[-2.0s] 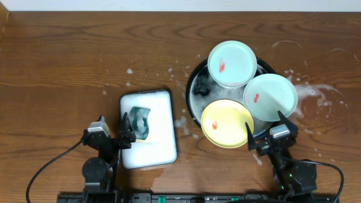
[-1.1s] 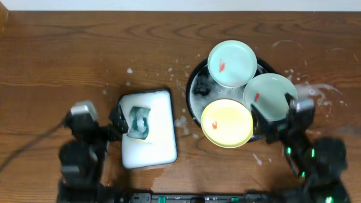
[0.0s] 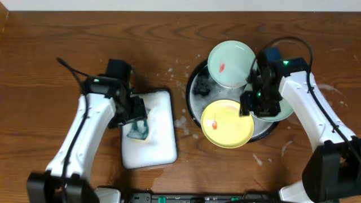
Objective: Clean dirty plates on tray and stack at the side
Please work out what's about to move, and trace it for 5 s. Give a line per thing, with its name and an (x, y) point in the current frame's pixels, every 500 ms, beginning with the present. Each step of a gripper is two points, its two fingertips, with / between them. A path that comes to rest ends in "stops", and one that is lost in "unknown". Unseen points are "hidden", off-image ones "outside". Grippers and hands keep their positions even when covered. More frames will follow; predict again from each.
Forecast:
green and yellow sponge: (139, 123) (139, 123) (139, 123) (144, 120) (166, 96) (202, 95) (217, 102) (222, 104) (228, 106) (226, 106) (223, 105)
yellow plate: (227, 123) (226, 117) (224, 110) (220, 107) (220, 107) (218, 108) stops
robot's left gripper: (122, 122)/(142, 116) (124, 128)/(143, 123) (122, 127)/(142, 122) (140, 125)/(142, 124) (142, 100)/(144, 100) (207, 92)/(209, 92) (209, 108)/(211, 108) (207, 99)/(209, 99) (233, 111)/(234, 110) (199, 101)/(201, 100) (220, 101)/(222, 101)
robot's right gripper: (241, 115)/(257, 117) (248, 124)/(250, 124) (248, 106)/(248, 106) (244, 107)/(244, 107) (244, 107)/(244, 107) (242, 109)/(242, 109) (243, 110)/(243, 110) (242, 111)/(242, 111) stops

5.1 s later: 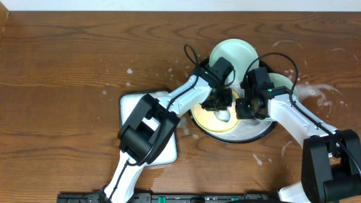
green and yellow sponge: (223, 105) (195, 100) (168, 95) (145, 97) (145, 117) (145, 122) stops
yellow plate: (217, 109) (216, 109) (215, 109) (214, 109) (215, 110) (221, 108) (231, 104) (222, 108) (212, 105) (222, 95) (227, 88)
robot's left gripper: (224, 107)/(226, 107) (194, 103)/(196, 103) (178, 79)/(180, 79) (142, 97)/(144, 97) (141, 120)/(143, 119) (135, 121)/(150, 117) stops
robot's right gripper: (242, 112)/(242, 112) (239, 112)/(239, 112) (242, 109)/(242, 109) (242, 108)/(250, 107) (237, 110)/(237, 110) (252, 92)/(252, 92) (249, 89)/(249, 89) (247, 100)/(247, 100) (233, 112)/(235, 112) (242, 100)/(242, 100) (247, 78)/(247, 78)

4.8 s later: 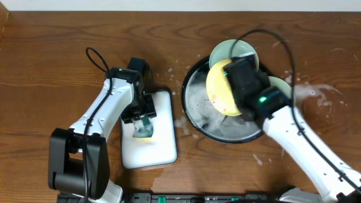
yellow plate: (228, 88) (225, 88) (225, 88) (248, 85) (285, 82) (322, 78) (325, 87) (321, 97) stops
pale green plate: (269, 100) (268, 100) (268, 100) (268, 100) (268, 100) (268, 100) (268, 100) (268, 100) (268, 100) (265, 92) (239, 103)
pale green plate: (234, 63) (234, 63) (234, 63) (234, 63) (234, 63) (234, 63) (234, 63) (234, 63) (234, 63) (226, 58) (226, 58)
robot's right gripper: (254, 81)/(254, 81) (241, 77)/(241, 77) (239, 78)/(239, 78) (239, 78)/(239, 78) (260, 85)/(260, 85) (349, 89)/(349, 89) (348, 104)/(351, 110) (303, 85)/(313, 90) (292, 95)/(299, 96) (290, 99)/(290, 99) (265, 103)/(265, 103)

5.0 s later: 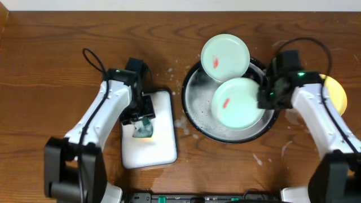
green and yellow sponge: (144, 124) (144, 124) (143, 126) (151, 106) (189, 94) (217, 103) (213, 104) (227, 103) (216, 105) (208, 98) (178, 94)
pale green plate: (239, 103) (230, 108) (230, 108) (229, 108) (228, 108) (228, 108) (226, 108) stops
pale green plate: (226, 58) (226, 58) (226, 58) (226, 58) (226, 58) (227, 58) (231, 57) stops
robot's left gripper: (134, 122)/(149, 118) (131, 120)/(147, 116) (142, 124)/(143, 123) (142, 101)/(143, 101) (190, 90)/(192, 90) (221, 105)/(223, 105) (207, 102)/(209, 102) (231, 103)/(233, 103) (217, 109)/(219, 109) (201, 97)/(203, 97) (171, 83)/(173, 83)
robot's right gripper: (265, 103)/(265, 103) (252, 110)/(254, 110) (249, 109)/(255, 109) (251, 108)/(253, 108) (251, 108)/(251, 108) (251, 109)/(251, 109) (249, 111)/(249, 111) stops

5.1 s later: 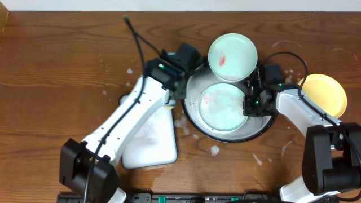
green and yellow sponge: (170, 93) (149, 107) (138, 114) stops
pale green plate: (224, 107) (229, 105) (236, 90) (236, 94) (238, 95) (238, 94) (239, 92) (263, 91) (316, 88) (323, 95) (323, 96)
robot's left gripper: (164, 89)/(166, 89) (145, 106)/(147, 105) (133, 115)/(136, 114) stops
robot's right gripper: (248, 110)/(248, 110) (254, 99)/(254, 99) (260, 81)/(260, 81) (245, 80)/(245, 80) (245, 80)/(245, 80) (245, 80)/(245, 80) (247, 79)/(247, 79) (286, 83)/(286, 83) (347, 102)/(347, 102) (335, 82)/(347, 99) (243, 54)/(262, 53)

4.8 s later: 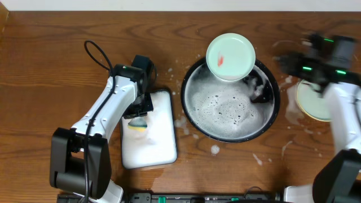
green and yellow sponge: (139, 114) (139, 114) (139, 114) (139, 114) (139, 114) (139, 114) (139, 114) (140, 117) (141, 119) (142, 118) (168, 96)
pale green plate: (231, 57) (231, 57) (232, 68) (233, 83) (239, 105) (240, 108) (234, 99) (233, 98) stops
robot's left gripper: (134, 116)/(137, 115) (134, 114)/(138, 114) (134, 114)/(138, 114) (134, 114)/(138, 114) (134, 114)/(138, 114) (134, 114)/(138, 114) (134, 114)/(138, 114) (133, 115)/(139, 113) (135, 120)/(145, 118) (141, 120)/(142, 119) (164, 93)/(166, 93)
robot's right gripper: (272, 57)/(287, 60) (244, 58)/(260, 60) (248, 65)/(248, 65) (260, 93)/(260, 93) (251, 94)/(264, 98) (259, 110)/(264, 111) (257, 101)/(257, 101) (254, 98)/(254, 98) stops

